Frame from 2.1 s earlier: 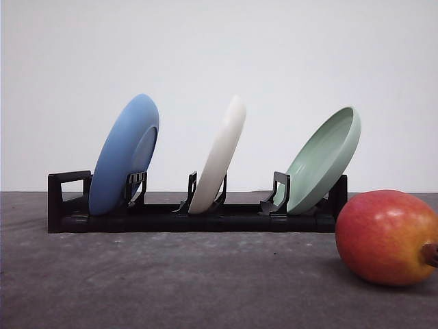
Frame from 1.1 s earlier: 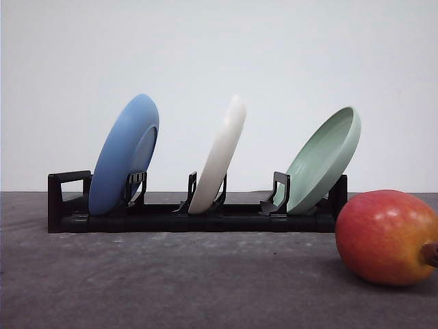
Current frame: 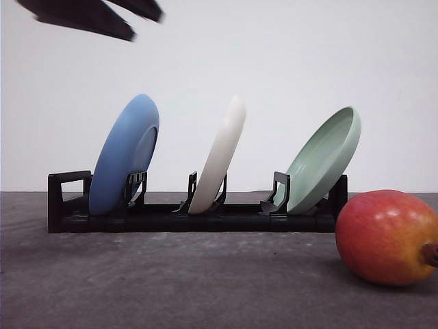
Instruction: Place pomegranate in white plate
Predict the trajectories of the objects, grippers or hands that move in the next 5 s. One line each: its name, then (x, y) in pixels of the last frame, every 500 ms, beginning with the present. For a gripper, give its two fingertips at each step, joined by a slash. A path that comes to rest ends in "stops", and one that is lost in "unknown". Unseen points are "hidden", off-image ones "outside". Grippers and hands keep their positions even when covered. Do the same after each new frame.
white plate: (218, 155) (218, 155) (218, 155) (218, 154) (222, 122) (214, 84) (192, 83) (170, 128) (162, 184) (154, 235) (148, 259)
robot's left gripper: (146, 37)/(164, 24) (225, 88)/(249, 84) (240, 128)/(263, 128) (250, 129)/(251, 129) (255, 90)/(256, 90) outside outside (279, 35)/(280, 34) (254, 186)/(255, 187) (245, 246)/(247, 249) (218, 222)/(250, 221)

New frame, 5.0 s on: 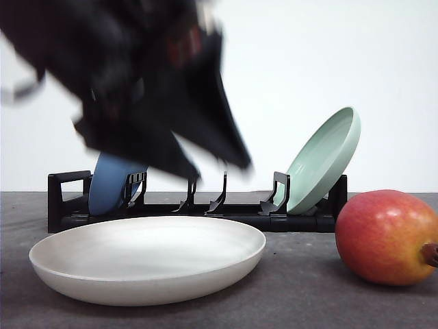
red pomegranate: (388, 237) (388, 237) (388, 237) (388, 237) (388, 237) (377, 235) (293, 215) (209, 196) (171, 221) (163, 228) (163, 228)
robot's left gripper: (213, 185)/(245, 175) (34, 116)/(62, 104) outside stops
robot's right gripper: outside outside outside (360, 158)/(418, 180) (342, 232)/(409, 245) (356, 249)/(401, 257) (308, 201)/(348, 209) (172, 205)/(212, 210) (119, 244)/(173, 244) (104, 197)/(163, 202) (198, 108)/(244, 133)

